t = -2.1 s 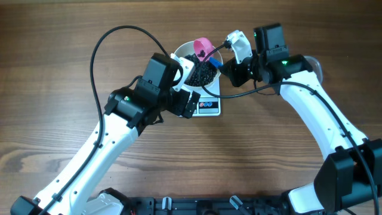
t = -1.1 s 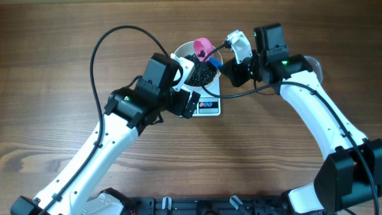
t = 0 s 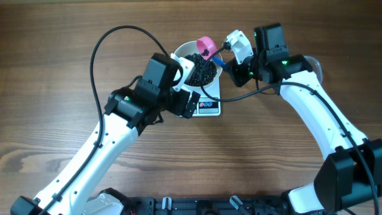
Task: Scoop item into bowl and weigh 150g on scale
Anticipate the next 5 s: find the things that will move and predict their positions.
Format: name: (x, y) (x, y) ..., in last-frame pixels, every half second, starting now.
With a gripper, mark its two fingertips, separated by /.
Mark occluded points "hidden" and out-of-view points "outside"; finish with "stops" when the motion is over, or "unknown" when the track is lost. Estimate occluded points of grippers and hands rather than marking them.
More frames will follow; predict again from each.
pink scoop with blue handle: (210, 51) (206, 52) (205, 50) (207, 50) (205, 46) (207, 46) (208, 50) (208, 54) (209, 57) (207, 50) (207, 43)

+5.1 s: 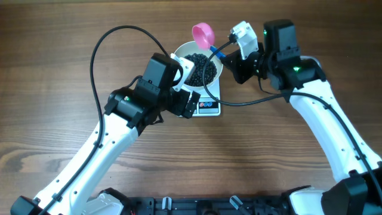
pink scoop with blue handle: (208, 41) (212, 39) (214, 39) (206, 52) (205, 58) (206, 61) (206, 64) (204, 63) (203, 60) (204, 54) (205, 51)
right gripper: (220, 59)/(223, 56) (224, 57)/(227, 54) (225, 57)/(228, 54) (217, 67)/(220, 64) (217, 72)/(220, 69) (217, 74)/(219, 71) (217, 77)/(219, 74) (216, 76)/(218, 73) (216, 73)/(218, 70) (218, 68)/(220, 65) (218, 66)/(221, 63)

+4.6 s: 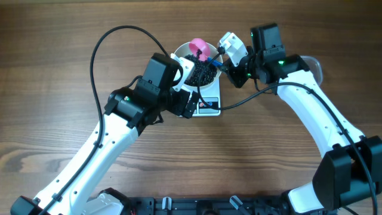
pink scoop with blue handle: (204, 53) (205, 51) (205, 51) (206, 49) (207, 46) (207, 43) (209, 39) (244, 25) (278, 33) (296, 61) (303, 79)
right gripper: (218, 67)/(221, 64) (218, 66)/(221, 63) (218, 65)/(221, 62) (220, 64)/(223, 61) (220, 62)/(223, 59) (219, 60)/(222, 57) (220, 56)/(223, 53) (252, 45)/(255, 43) (282, 52)/(286, 49) (298, 74)/(301, 71) (305, 87)/(310, 78)

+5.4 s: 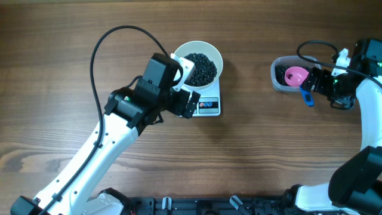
right gripper: (303, 88)/(313, 69) (313, 111)/(319, 88) (307, 155)/(312, 130) (306, 163)/(311, 136) (306, 160)/(316, 135) (306, 110)/(351, 113) (285, 102)/(325, 100) (282, 103)/(321, 101) (276, 107)/(315, 104) (271, 110)/(308, 106) (270, 110)/(306, 106)

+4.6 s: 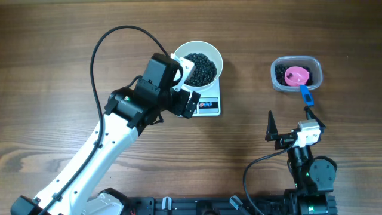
left gripper: (162, 79)/(196, 94) (162, 79)/(196, 94) (162, 79)/(196, 94) (162, 79)/(196, 94) (157, 80)/(191, 93) (147, 80)/(183, 93) (119, 93)/(157, 101) (94, 105)/(133, 108) (84, 113)/(122, 110) (85, 115)/(122, 112) (87, 108)/(123, 106)

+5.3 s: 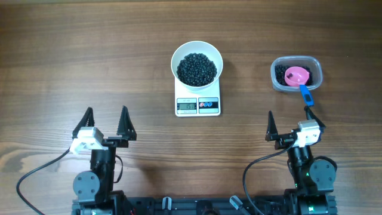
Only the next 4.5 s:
left gripper: (90, 107)/(125, 106) (98, 114)/(130, 110) stops

